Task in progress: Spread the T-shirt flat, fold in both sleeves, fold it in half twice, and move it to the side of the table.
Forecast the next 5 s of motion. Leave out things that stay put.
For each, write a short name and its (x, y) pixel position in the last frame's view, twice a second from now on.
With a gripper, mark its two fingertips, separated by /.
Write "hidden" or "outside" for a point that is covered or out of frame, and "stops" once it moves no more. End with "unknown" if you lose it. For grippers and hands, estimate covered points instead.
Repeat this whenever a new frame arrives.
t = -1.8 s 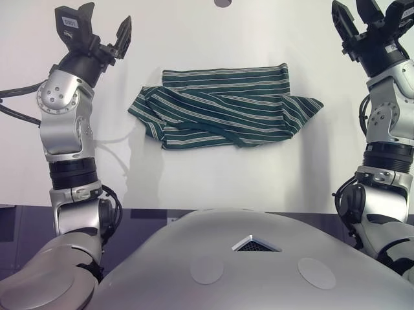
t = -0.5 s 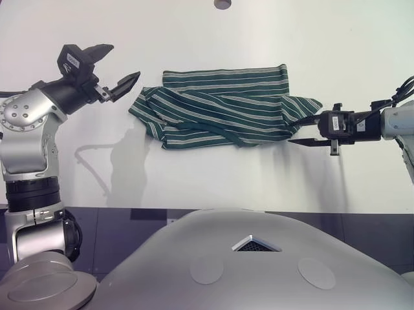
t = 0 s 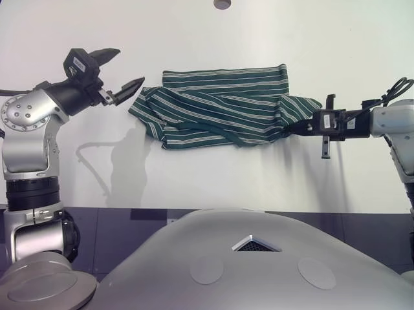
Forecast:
green striped T-shirt: (224, 108) (230, 104) (230, 104) (230, 104) (245, 97) (257, 68) (239, 67) (215, 75) (208, 75) (211, 81) (217, 89)
left gripper: (120, 50)/(145, 77) (158, 83)/(162, 117) (158, 95)/(158, 112) (159, 98)/(159, 103) (121, 71)/(121, 80) outside outside (138, 5)/(141, 25) (131, 53)/(137, 67) (133, 105)/(141, 119) (159, 129)/(166, 144)
right gripper: (285, 131)/(285, 128) (307, 60)/(309, 54) (303, 60)/(304, 54) (302, 63)/(304, 57) outside outside outside (284, 0)/(291, 0) (283, 61)/(291, 50) (273, 130)/(276, 117) (263, 152)/(262, 138)

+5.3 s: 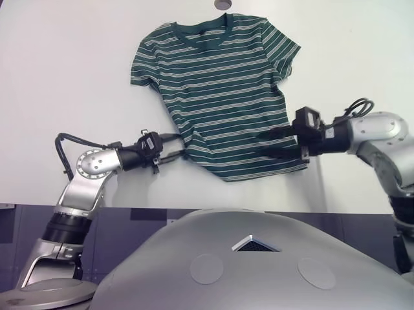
green striped T-shirt: (221, 94) (224, 91) (224, 90) (224, 91) (221, 95) (216, 103) stops
left gripper: (182, 135)/(186, 152) (205, 113)/(210, 127) (207, 103)/(214, 112) (198, 131)/(201, 136) (178, 158)/(181, 162) (148, 192)/(153, 200) (137, 126)/(140, 132) (130, 73)/(133, 78) (142, 70)/(147, 76) (123, 77)/(125, 83) (130, 74)/(135, 77)
right gripper: (258, 152)/(256, 136) (227, 157)/(229, 143) (238, 131)/(244, 119) (245, 126)/(251, 115) (247, 129)/(254, 119) (245, 141)/(251, 129) (256, 106)/(264, 95) (264, 78)/(273, 69) (259, 82)/(268, 72) (238, 107)/(245, 94) (235, 117)/(242, 103)

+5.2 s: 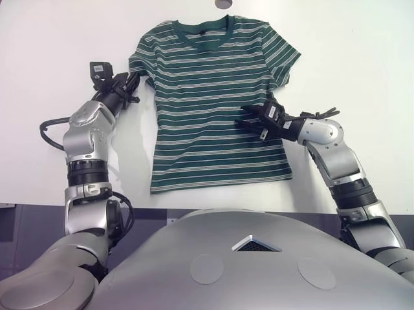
left gripper: (133, 72)/(139, 74) (136, 67)/(139, 69) (121, 74)/(123, 78) (155, 43)/(157, 47) (178, 42)/(180, 47) (149, 79)/(166, 85) (138, 90)/(155, 92) (142, 92)/(157, 94) (150, 92)/(165, 94) (149, 87)/(165, 84) (147, 90)/(162, 88)
right gripper: (234, 121)/(241, 107) (235, 121)/(241, 107) (230, 129)/(234, 114) (235, 134)/(239, 118) (243, 108)/(252, 95) (299, 63)/(302, 58) (292, 67)/(294, 62) (278, 46)/(280, 41) (241, 46)/(245, 42) (240, 50)/(250, 39) (242, 63)/(256, 48)

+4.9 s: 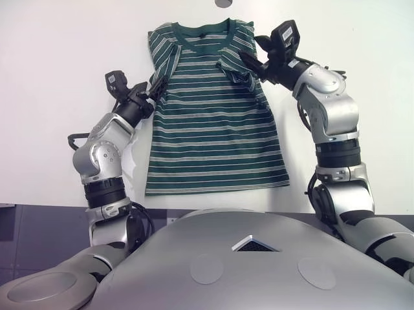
green striped T-shirt: (212, 109) (213, 110) (213, 112) (213, 112) (213, 112) (213, 112) (213, 112) (216, 58) (211, 54) (207, 59) (205, 60)
left gripper: (148, 82)/(166, 77) (143, 122)/(149, 131) (139, 163)/(132, 184) (144, 172)/(135, 202) (153, 172)/(146, 192) (152, 174)/(148, 184) (145, 172)/(145, 177) (143, 34)/(144, 40) (137, 14)/(140, 18) (122, 13)/(132, 17) (103, 2)/(123, 5)
right gripper: (239, 52)/(254, 37) (257, 107)/(264, 90) (275, 162)/(273, 142) (284, 184)/(279, 165) (286, 182)/(279, 164) (287, 178)/(282, 164) (288, 172)/(287, 168) (291, 30)/(293, 28) (276, 1)/(279, 0) (243, 34)/(248, 28) (230, 79)/(235, 63)

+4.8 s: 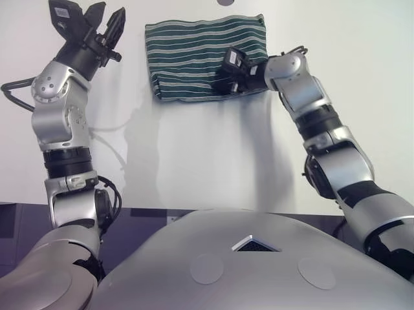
green striped T-shirt: (208, 59) (202, 60) (232, 72) (238, 90) (237, 99) (236, 100) (236, 98) (231, 98) (223, 100) (189, 89) (117, 70)
left gripper: (105, 3)/(124, 8) (100, 0)/(122, 1) (100, 0)/(122, 0) (122, 9)/(142, 16) (166, 85)/(175, 109) (196, 132)/(195, 157) (208, 129)/(203, 143) (204, 114)/(200, 122) (188, 92)/(190, 98) (157, 77)/(165, 82) (103, 67)/(117, 69)
right gripper: (211, 85)/(216, 71) (259, 69)/(263, 51) (271, 85)/(276, 71) (230, 110)/(232, 96) (261, 144)/(259, 125) (290, 154)/(286, 136) (281, 144)/(276, 133) (273, 123)/(270, 115) (265, 94)/(266, 86) (266, 65)/(271, 57) (290, 46)/(303, 38)

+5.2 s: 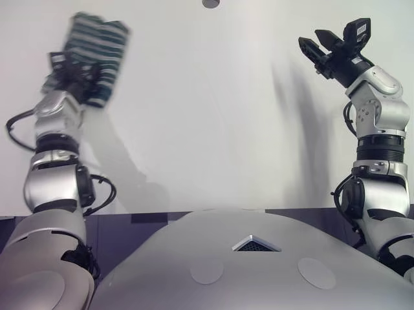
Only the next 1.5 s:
green striped T-shirt: (88, 62) (74, 62) (75, 65) (74, 67)
left gripper: (82, 63)/(98, 63) (74, 32)/(98, 33) (63, 24)/(90, 27) (73, 15)/(98, 17)
right gripper: (299, 38)/(315, 30) (366, 19)/(387, 19) (361, 22)/(384, 22) (358, 21)/(381, 22)

